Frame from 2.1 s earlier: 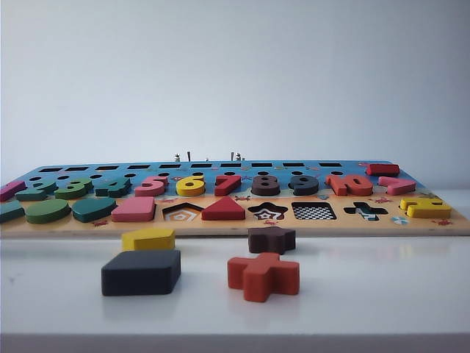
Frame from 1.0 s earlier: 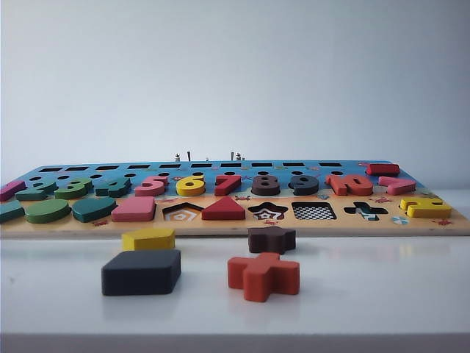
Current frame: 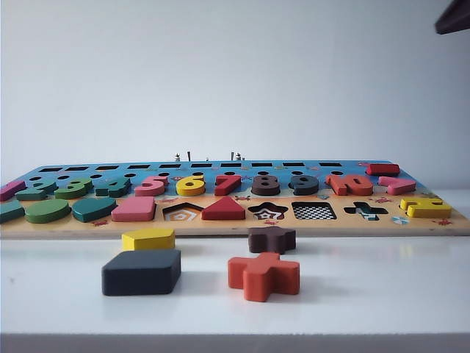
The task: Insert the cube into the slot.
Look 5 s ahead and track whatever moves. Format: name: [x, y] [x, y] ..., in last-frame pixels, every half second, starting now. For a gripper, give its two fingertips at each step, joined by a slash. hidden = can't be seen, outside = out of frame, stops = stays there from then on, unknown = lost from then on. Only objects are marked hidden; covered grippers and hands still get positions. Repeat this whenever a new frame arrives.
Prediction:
dark blue square block: [142, 272] [142, 272] [142, 272] [142, 272] [142, 272] [142, 272] [142, 271] [162, 224] [227, 111] [305, 140] [330, 179]
robot's left gripper: outside outside outside [1, 22]/[1, 22] [3, 21]/[3, 21] [3, 21]/[3, 21] [3, 21]/[3, 21] [4, 21]/[4, 21] [16, 16]/[16, 16] [45, 3]/[45, 3] outside
robot's right gripper: [425, 29]/[425, 29] [286, 26]/[301, 47] [198, 108]/[230, 136] [146, 244]/[177, 223] [112, 257]/[145, 234] [112, 280]/[145, 252] [127, 294]/[151, 269] [137, 200]/[155, 189] [227, 122]/[235, 114] [304, 152]/[306, 141] [328, 191]/[325, 176]

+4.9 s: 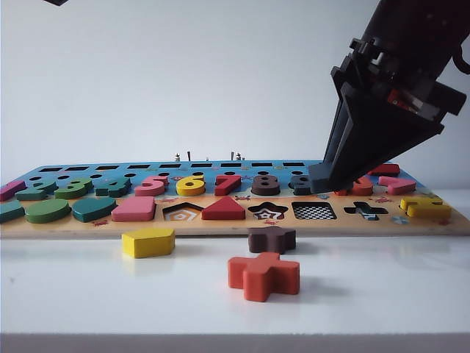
dark blue square block: [330, 177] [322, 193] [314, 196] [314, 196] [314, 196] [313, 198] [315, 199] [316, 200] [316, 200] [318, 205] [314, 205]
robot's right gripper: [330, 191]/[327, 176] [325, 209]/[318, 191] [317, 211]/[310, 192] [317, 211]/[310, 192] [317, 211]/[310, 192] [314, 213]/[308, 194] [315, 213]/[308, 195] [318, 216]/[311, 197] [318, 217]/[311, 196] [318, 218]/[310, 195] [310, 212]/[305, 191]

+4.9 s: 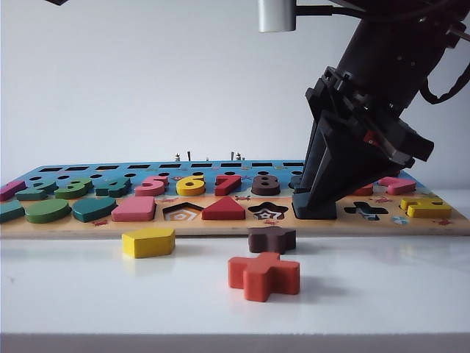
robot's right gripper: [310, 213]/[305, 192] [307, 203]/[304, 183] [310, 209]/[307, 189] [311, 217]/[308, 195] [311, 216]/[308, 194] [312, 216]/[310, 195] [312, 214]/[311, 193] [298, 115]/[319, 113] [327, 52]/[354, 69] [380, 45]/[406, 66] [441, 47]/[466, 67]

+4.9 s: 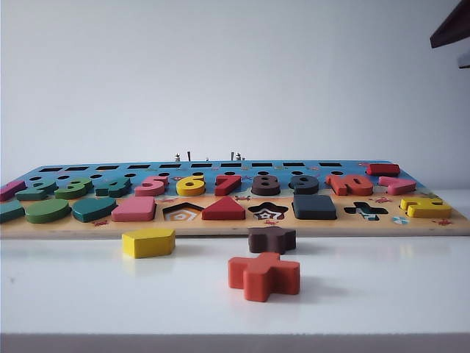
robot's left gripper: outside outside [25, 15]/[25, 15] outside outside outside outside outside outside stops
robot's right gripper: [434, 43]/[460, 64] outside outside outside outside outside stops

